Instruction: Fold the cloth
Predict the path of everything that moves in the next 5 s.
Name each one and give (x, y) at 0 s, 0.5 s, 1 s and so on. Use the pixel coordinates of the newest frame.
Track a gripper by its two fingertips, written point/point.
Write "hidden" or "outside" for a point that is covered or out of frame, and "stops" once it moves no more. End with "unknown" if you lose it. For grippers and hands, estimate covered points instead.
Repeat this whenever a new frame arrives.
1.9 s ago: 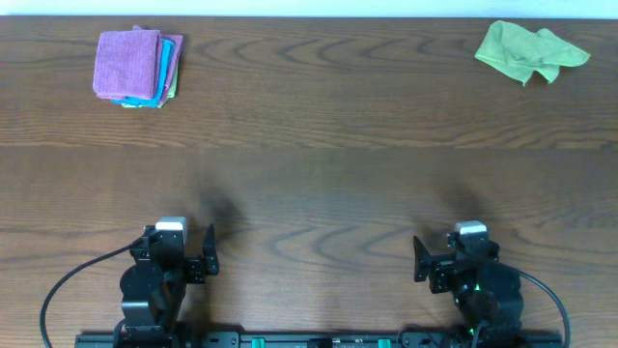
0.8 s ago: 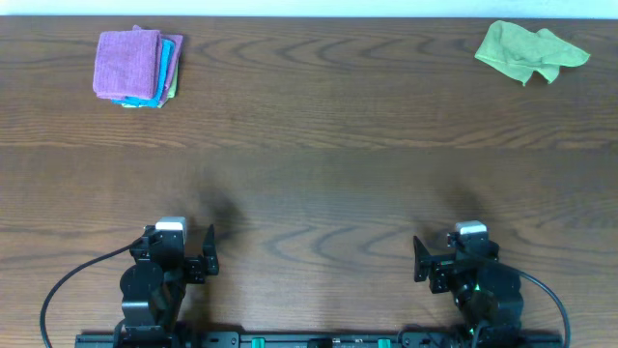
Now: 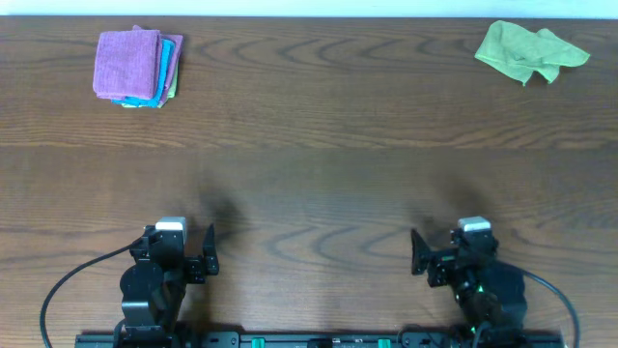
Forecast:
robot's right gripper: (413, 230)/(461, 223) (419, 199)/(458, 200) (442, 116)/(483, 131) (471, 82)/(513, 103) (494, 33)/(540, 51) (556, 46)/(592, 72) (545, 59)/(573, 80) (553, 56)/(553, 56) (526, 28)/(526, 28) (523, 23)/(556, 41) (532, 29)/(561, 47)

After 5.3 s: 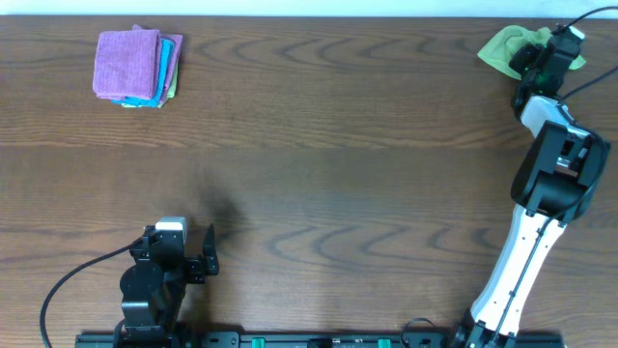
green cloth: (527, 53) (458, 53) (388, 52) (425, 62) (329, 122) (351, 140) (375, 142) (375, 142) (372, 143) (359, 147) (345, 154)
robot's right gripper: (540, 46)/(540, 46) (490, 13)/(490, 13) (412, 4)/(412, 4) (453, 20)/(453, 20) (316, 98)/(316, 98) (368, 106)/(416, 84) (399, 131)/(399, 131) (435, 150)/(435, 150) (436, 165)/(436, 165) (370, 184)/(370, 184) (373, 196)/(373, 196)

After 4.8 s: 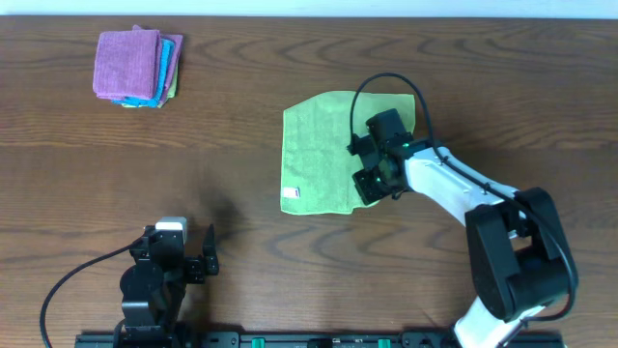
green cloth: (344, 151) (346, 158) (346, 158) (346, 158) (346, 158) (346, 161) stops
robot's left gripper: (163, 225)/(211, 227) (163, 225)/(211, 227) (163, 225)/(211, 227) (163, 225)/(211, 227) (163, 225)/(211, 227) (163, 225)/(211, 227) (163, 225)/(211, 227) (163, 225)/(211, 227) (184, 213)/(228, 219) (202, 207)/(240, 216) (191, 171)/(228, 178)
robot's right gripper: (366, 191)/(366, 191) (380, 215)/(380, 215) (397, 188)/(417, 187) (394, 200)/(413, 204) (386, 194)/(401, 201) (377, 198)/(386, 207) (396, 211)/(412, 224) (412, 111)/(442, 112) (398, 111)/(434, 97) stops

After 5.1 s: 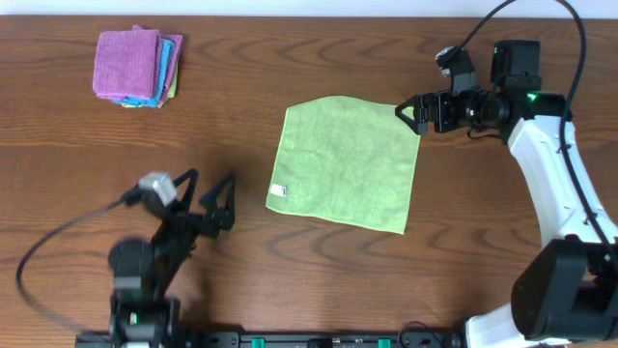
robot's left gripper: (198, 167)/(233, 170) (247, 92)/(279, 95) (285, 117)/(311, 120) (284, 110)/(310, 113) (275, 106)/(300, 104) (276, 119)/(301, 113) (298, 121)/(317, 110) (305, 123)/(325, 112) (309, 105)/(329, 96) (312, 86)/(330, 78) (293, 66)/(305, 62)
robot's right gripper: (397, 110)/(432, 101) (393, 134)/(426, 130) (392, 129)/(424, 122) (375, 131)/(375, 131) (346, 153)/(346, 153) (351, 167)/(351, 167) (358, 167)/(358, 167) (358, 167)/(358, 167) (360, 176)/(360, 176) (361, 177)/(361, 177) (363, 159)/(363, 159)

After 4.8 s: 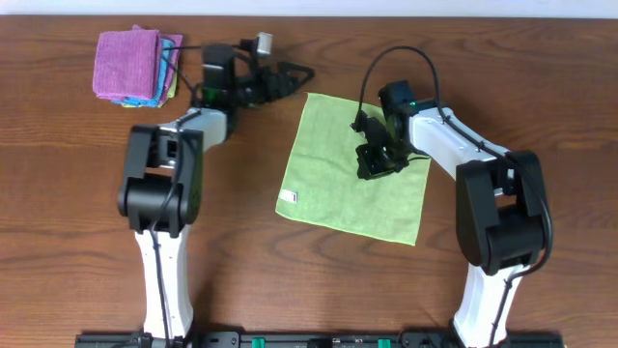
robot's left gripper: (297, 76)/(311, 70) (313, 73)/(325, 71) (320, 73)/(348, 76) (282, 115)/(321, 127) (254, 162)/(291, 174) (262, 199)/(294, 208) (269, 199)/(300, 207) (280, 214)/(301, 214) (280, 210)/(296, 210) (282, 211)/(283, 211) (282, 211)/(283, 211)
robot's right gripper: (361, 175)/(361, 175) (371, 123)/(383, 119) (381, 129)/(395, 125) (421, 148)/(436, 149) (418, 209)/(437, 210) (414, 230)/(432, 235) (415, 229)/(432, 234) (415, 229)/(432, 234) (415, 229)/(432, 234) (418, 236)/(435, 243) (411, 243)/(425, 251)

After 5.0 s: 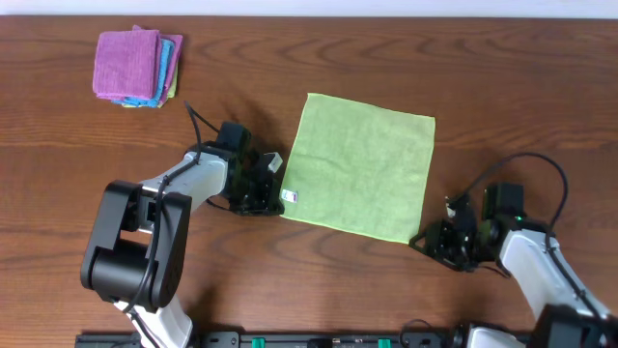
green cloth: (358, 167) (359, 165) (363, 153) (366, 142) (368, 124) (368, 118) (366, 123) stops
robot's left gripper: (282, 211)/(283, 211) (282, 211)/(283, 211) (286, 190)/(287, 190) (304, 130)/(304, 130) (304, 95)/(305, 95) (302, 102)/(302, 102) (290, 115)/(306, 108) (287, 67)/(287, 67) (309, 99)/(310, 100) (307, 112)/(308, 112) (307, 117)/(308, 117)
robot's right gripper: (411, 243)/(425, 251) (407, 238)/(411, 241) (417, 227)/(417, 227) (435, 164)/(435, 164) (435, 118)/(435, 118) (427, 126)/(427, 126) (420, 129)/(433, 140) (448, 88)/(448, 88) (423, 112)/(423, 112) (425, 113)/(425, 113) (438, 117)/(460, 130)

